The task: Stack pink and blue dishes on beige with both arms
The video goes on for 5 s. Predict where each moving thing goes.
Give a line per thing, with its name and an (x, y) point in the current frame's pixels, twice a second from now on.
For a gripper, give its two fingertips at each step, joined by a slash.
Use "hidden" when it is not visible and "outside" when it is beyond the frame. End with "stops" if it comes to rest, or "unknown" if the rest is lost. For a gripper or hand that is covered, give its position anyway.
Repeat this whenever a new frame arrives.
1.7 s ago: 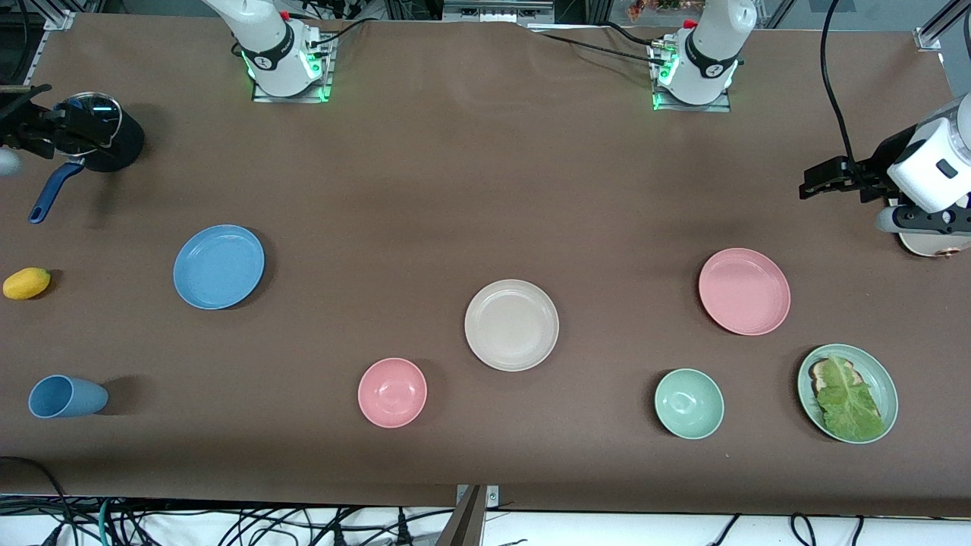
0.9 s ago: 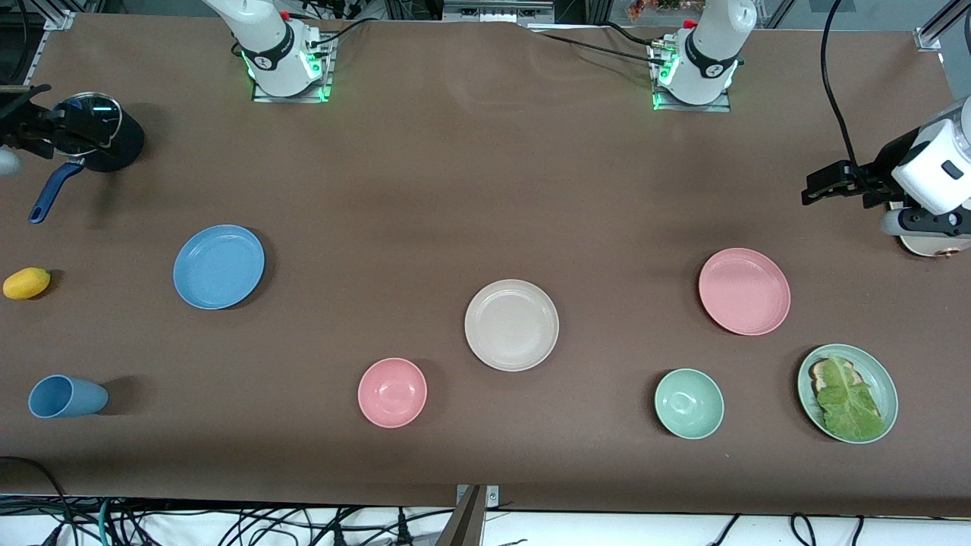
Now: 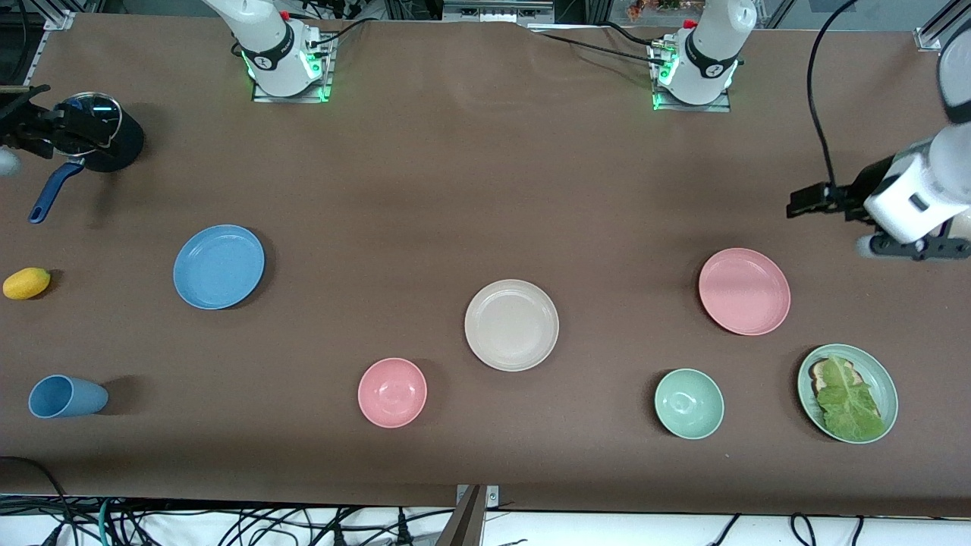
robot's left gripper: (790, 212)/(844, 215) (803, 243)/(853, 244) (808, 258)/(850, 263) (807, 269)/(840, 279) (784, 285)/(813, 297) (774, 288)/(801, 302) (770, 283)/(795, 298) (764, 281)/(788, 293) (769, 284)/(782, 291) (773, 287)/(775, 288) (775, 293)/(777, 294)

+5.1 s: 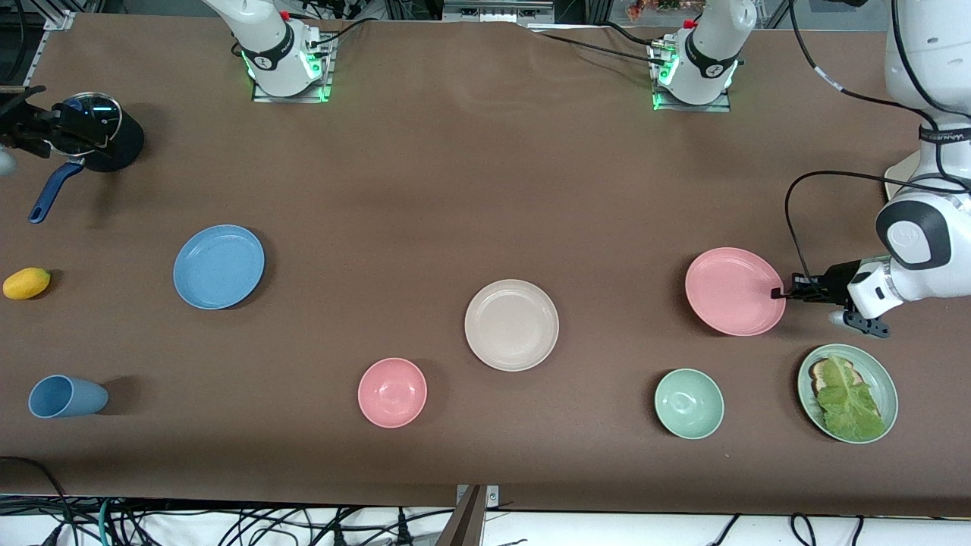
pink plate: (734, 291) (691, 299) (646, 303) (600, 305) (556, 307) (525, 312) (517, 319) stops
robot's left gripper: (774, 294)/(776, 295) (740, 298)/(742, 298) (688, 296)/(690, 297) (639, 293)/(641, 293) (589, 287)/(591, 286) (561, 290)/(563, 290) (551, 297)/(553, 296) (548, 303)/(558, 298) (567, 318)/(585, 312) (649, 333)/(673, 334) (726, 337)/(752, 343)
robot's right gripper: (50, 152)/(110, 151) (46, 151)/(107, 151) (46, 151)/(107, 151) (44, 151)/(105, 152) (54, 166)/(112, 168) (62, 170)/(120, 171) (63, 171)/(121, 171) (70, 174)/(127, 173) (89, 186)/(144, 186) (100, 238)/(149, 239) (124, 256)/(165, 255)

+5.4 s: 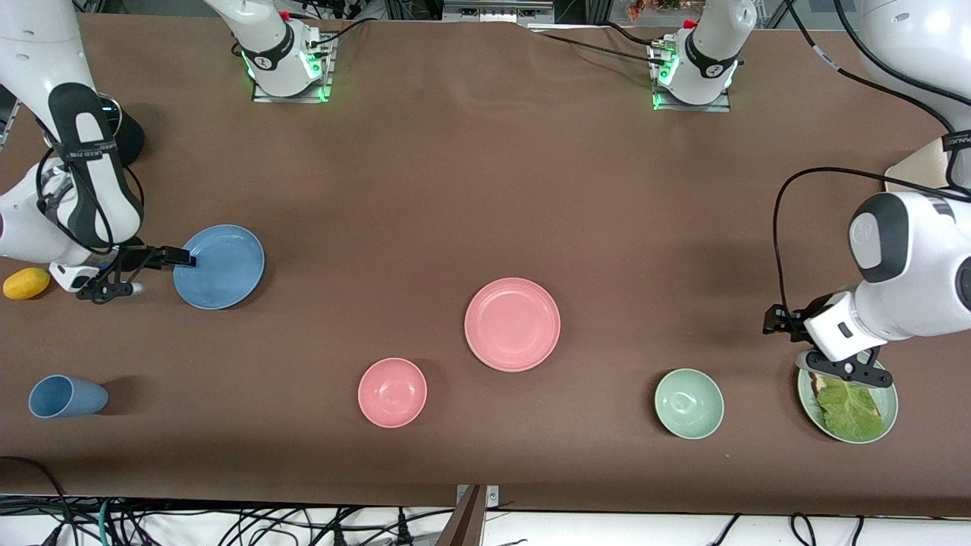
blue plate: (218, 267) (216, 266) (221, 270) (245, 279) (352, 294) (447, 326) (506, 328) (521, 323) (517, 326) stops
robot's left gripper: (767, 328)/(793, 335) (783, 310)/(814, 315) (794, 280)/(839, 283) (808, 264)/(863, 267) (828, 254)/(886, 257) (829, 217)/(888, 221) (828, 193)/(886, 197) (825, 190)/(882, 194) (827, 211)/(886, 216) (821, 213)/(878, 218) (818, 214)/(875, 219)
robot's right gripper: (160, 265)/(192, 262) (174, 265)/(186, 263) (179, 265)/(181, 265) (190, 274)/(192, 274) (297, 281)/(299, 281) (416, 305)/(418, 306) (480, 301)/(482, 302) (483, 300)/(485, 301) (481, 302)/(483, 303) (462, 300)/(481, 311) (397, 297)/(438, 311)

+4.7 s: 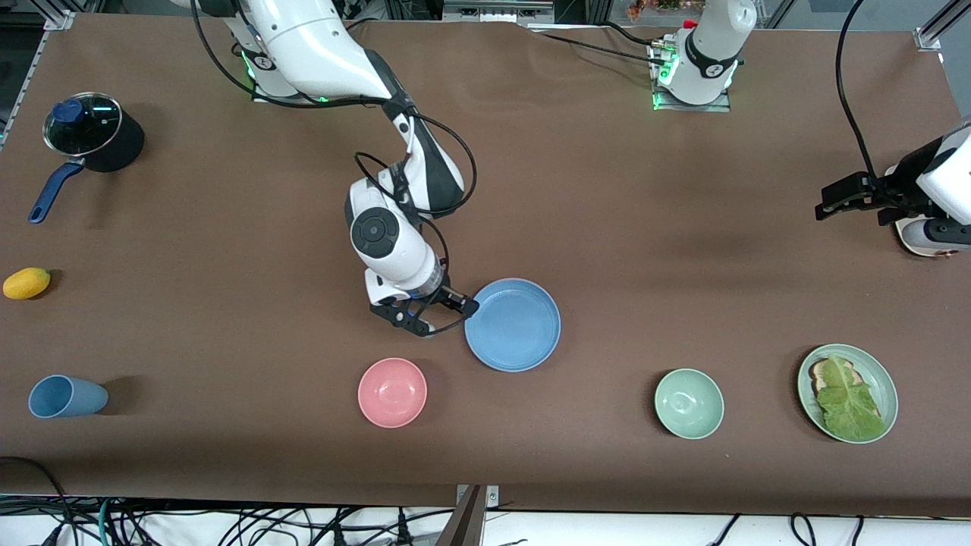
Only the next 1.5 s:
robot's right gripper: (434, 298)/(465, 313) (345, 293)/(392, 300) (205, 249)/(260, 241) (122, 199)/(182, 191)

